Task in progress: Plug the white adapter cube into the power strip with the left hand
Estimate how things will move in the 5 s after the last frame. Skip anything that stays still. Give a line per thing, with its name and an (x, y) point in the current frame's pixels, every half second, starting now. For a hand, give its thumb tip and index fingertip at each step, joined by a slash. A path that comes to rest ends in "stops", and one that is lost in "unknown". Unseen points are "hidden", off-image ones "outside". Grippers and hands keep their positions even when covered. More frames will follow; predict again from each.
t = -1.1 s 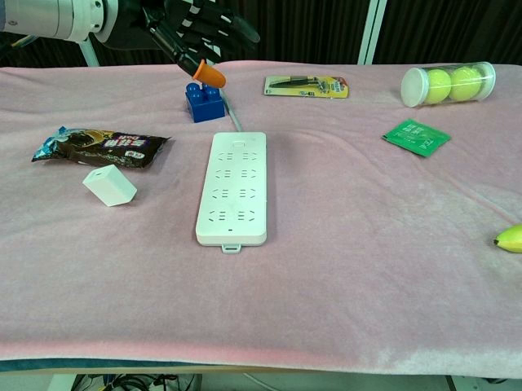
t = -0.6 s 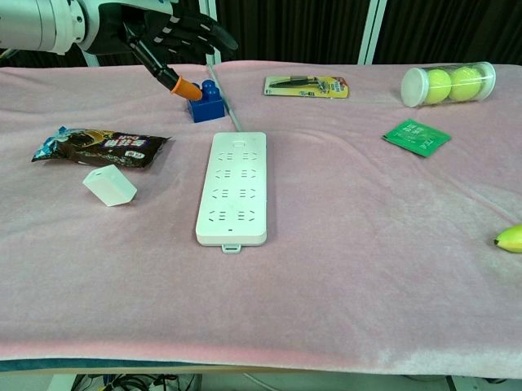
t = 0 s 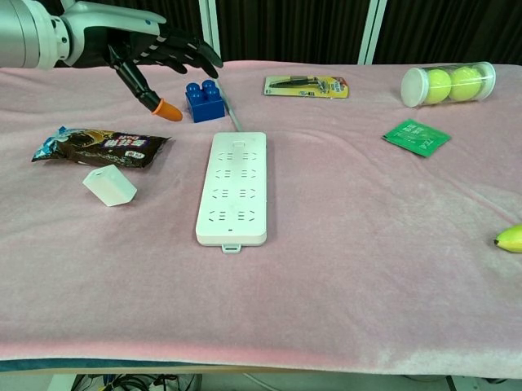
white adapter cube: (110, 185) (110, 185) (110, 185) (110, 185) (110, 185) (110, 185) (111, 180) (112, 167) (135, 129) (205, 101) (222, 123)
robot hand with orange thumb tip: (180, 117)/(221, 65) (109, 158)/(156, 106) (74, 184)/(110, 143) (90, 189)/(118, 159) (95, 193)/(117, 167) (99, 194)/(118, 169) (101, 187)/(117, 163) (103, 172)/(118, 149) (127, 130)/(142, 111) (200, 102)/(212, 82) (219, 125)/(232, 106)

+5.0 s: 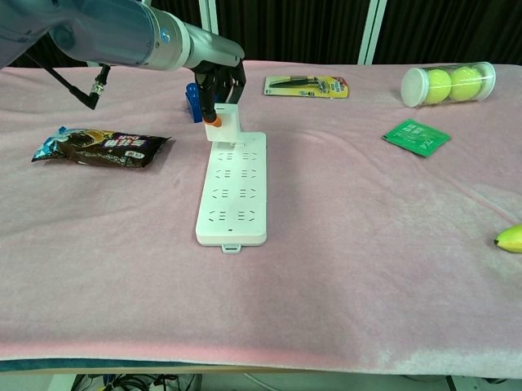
white adapter cube: (222, 123) (223, 127) (219, 131) (217, 134) (220, 135) (220, 136) (218, 138) (220, 143) stops
robot hand with orange thumb tip: (219, 125)/(232, 106) (221, 129)/(233, 109) (218, 133)/(229, 114) (216, 136)/(228, 117) (218, 137)/(231, 118) (219, 140)/(233, 120) (219, 145)/(233, 125) (223, 152)/(237, 131) (225, 155)/(239, 134) (225, 161)/(255, 118) (187, 138)/(230, 72)

